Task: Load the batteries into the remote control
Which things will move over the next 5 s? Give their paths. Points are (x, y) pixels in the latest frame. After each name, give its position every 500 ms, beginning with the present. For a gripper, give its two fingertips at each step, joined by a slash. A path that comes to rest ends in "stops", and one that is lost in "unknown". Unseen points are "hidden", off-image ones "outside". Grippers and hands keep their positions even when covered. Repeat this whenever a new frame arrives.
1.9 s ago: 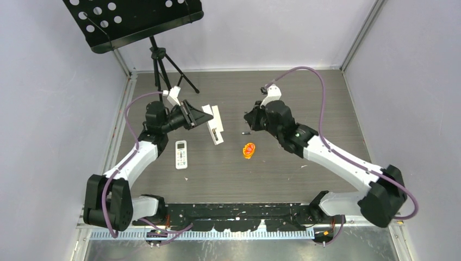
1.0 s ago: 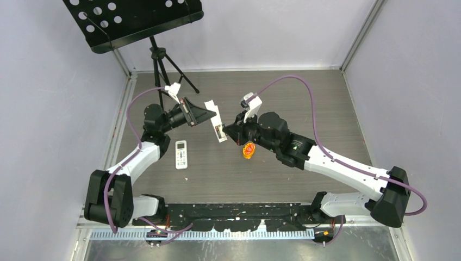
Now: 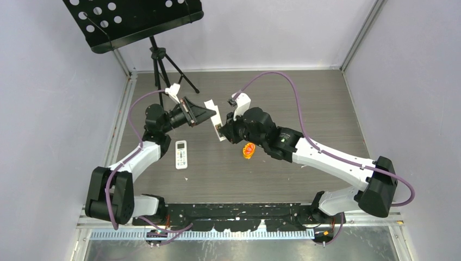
white remote with open battery compartment: (215, 120) (216, 120) (217, 121) (216, 121) (216, 121) (217, 118) (214, 110) stops
robot's left gripper: (215, 113)/(216, 112) (216, 113)/(216, 112) (216, 114)/(216, 112) (215, 114)/(216, 112) (215, 114)/(216, 113) (215, 112)/(215, 110) (213, 103)/(211, 99) stops
robot's right gripper: (221, 129)/(222, 129) (222, 128)/(223, 128) (225, 127)/(226, 127) (224, 132)/(225, 131) (221, 132)/(227, 130) (217, 123)/(232, 120) (227, 108)/(240, 113) (221, 111)/(232, 121) (219, 110)/(227, 120) (218, 110)/(221, 114) (217, 112)/(224, 122)

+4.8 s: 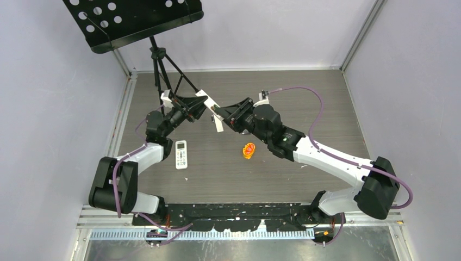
white remote with open battery compartment: (210, 105) (213, 112) (215, 123) (217, 140) (218, 150) (228, 151) (239, 148) (241, 148) (241, 148) (241, 148) (236, 149)
small orange toy: (249, 151) (249, 151) (249, 151) (249, 151) (249, 151) hidden (260, 128) (260, 128) hidden hidden (260, 128)
robot's left gripper: (210, 100)/(208, 97) (213, 105)/(212, 102) (214, 111)/(214, 108) (210, 127)/(212, 125) (214, 144)/(217, 142) (225, 145)/(227, 143) (235, 142)/(237, 140) (232, 149)/(240, 142) (221, 152)/(229, 146) (210, 151)/(218, 145) (210, 150)/(217, 145)
robot's right gripper: (217, 110)/(220, 114) (218, 117)/(225, 126) (220, 123)/(224, 127) (231, 133)/(244, 139) (242, 159)/(249, 161) (249, 145)/(255, 148) (256, 134)/(268, 138) (249, 133)/(263, 137) (238, 149)/(248, 148) (239, 146)/(245, 144) (235, 147)/(237, 146)

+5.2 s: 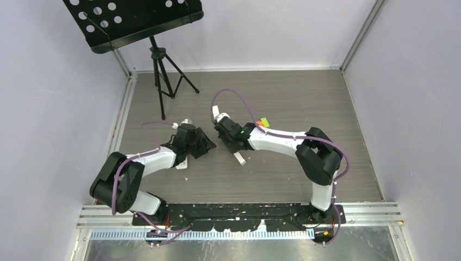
white battery cover: (218, 118) (218, 118) (218, 118) hidden hidden hidden hidden hidden (243, 149) stops
robot's left gripper: (207, 150)/(214, 145) (191, 145)/(198, 139) (183, 147)/(190, 140) (180, 146)/(191, 136) (182, 146)/(197, 134) (183, 145)/(198, 134) (186, 146)/(200, 135) (188, 146)/(202, 135) (188, 146)/(202, 135) (195, 141)/(207, 132) (208, 141)/(219, 133)
robot's right gripper: (233, 148)/(235, 146) (230, 149)/(231, 147) (229, 159)/(231, 156) (223, 132)/(235, 129) (215, 130)/(228, 127) (219, 130)/(225, 129) (233, 141)/(238, 138) (248, 159)/(253, 156) stops

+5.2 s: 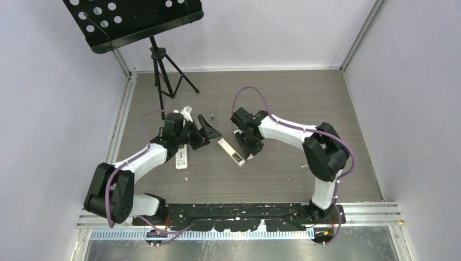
white battery cover: (243, 145) (238, 146) (235, 148) (233, 146) (231, 131) (230, 130) (230, 124) (219, 126) hidden (218, 130) (221, 126)
robot's left gripper: (210, 141)/(221, 134) (219, 147)/(229, 140) (224, 145)/(230, 140) (228, 141)/(229, 141) (232, 126)/(232, 126) (232, 126)/(232, 126) (224, 114)/(230, 114) (205, 117)/(218, 112) (210, 117)/(213, 115) (211, 118)/(212, 117) (217, 118)/(218, 117)
robot's right gripper: (247, 157)/(253, 155) (242, 159)/(248, 157) (236, 162)/(241, 160) (231, 163)/(243, 159) (233, 148)/(246, 145) (231, 149)/(234, 147) (232, 138)/(232, 138) (225, 135)/(225, 135) (222, 133)/(223, 133) (218, 139)/(229, 130) (235, 130)/(249, 133)

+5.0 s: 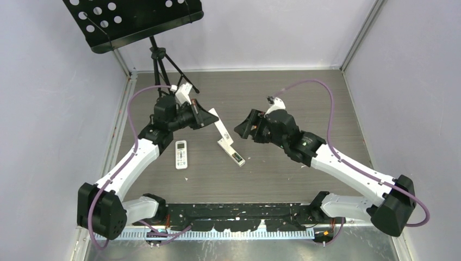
white battery cover: (221, 126) (223, 123) (224, 125) (232, 140) (237, 163) (246, 151) (237, 148) (234, 136) (235, 138) stops
robot's left gripper: (217, 118)/(217, 118) (216, 113)/(217, 113) (214, 113)/(215, 112) (197, 133)/(210, 124) (202, 142)/(216, 134) (204, 141)/(217, 133) (204, 143)/(218, 135) (206, 143)/(220, 135) (208, 143)/(219, 137) stops
robot's right gripper: (235, 129)/(249, 132) (231, 128)/(237, 138) (232, 124)/(232, 125) (241, 141)/(241, 142) (247, 160)/(247, 160) (255, 151)/(256, 151) (246, 146)/(246, 147) (242, 136)/(242, 136) (243, 137)/(243, 137) (244, 140)/(245, 140) (246, 142)/(246, 142)

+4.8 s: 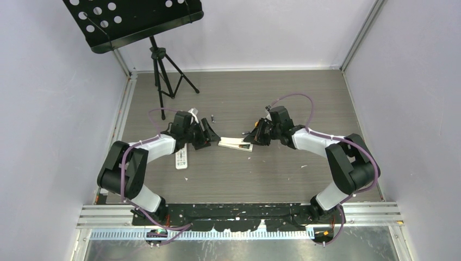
white battery cover: (234, 141) (234, 142) (234, 142) (234, 141) (233, 140) (233, 144) (232, 148) (231, 152) (232, 153) (224, 116) (218, 103)
robot's left gripper: (211, 144)/(220, 138) (212, 145)/(221, 140) (212, 142)/(223, 136) (213, 140)/(223, 134) (214, 140)/(222, 135) (214, 140)/(222, 135) (216, 134)/(226, 133) (236, 150)/(237, 152) (240, 151)/(241, 151) (227, 107)/(227, 107) (217, 97)/(217, 97)
robot's right gripper: (246, 141)/(246, 142) (245, 143)/(245, 143) (245, 139)/(245, 139) (244, 141)/(244, 141) (242, 139)/(242, 139) (242, 139)/(242, 139) (243, 144)/(243, 144) (242, 148)/(242, 148) (238, 143)/(246, 141) (239, 124)/(246, 130) (224, 115)/(225, 120)

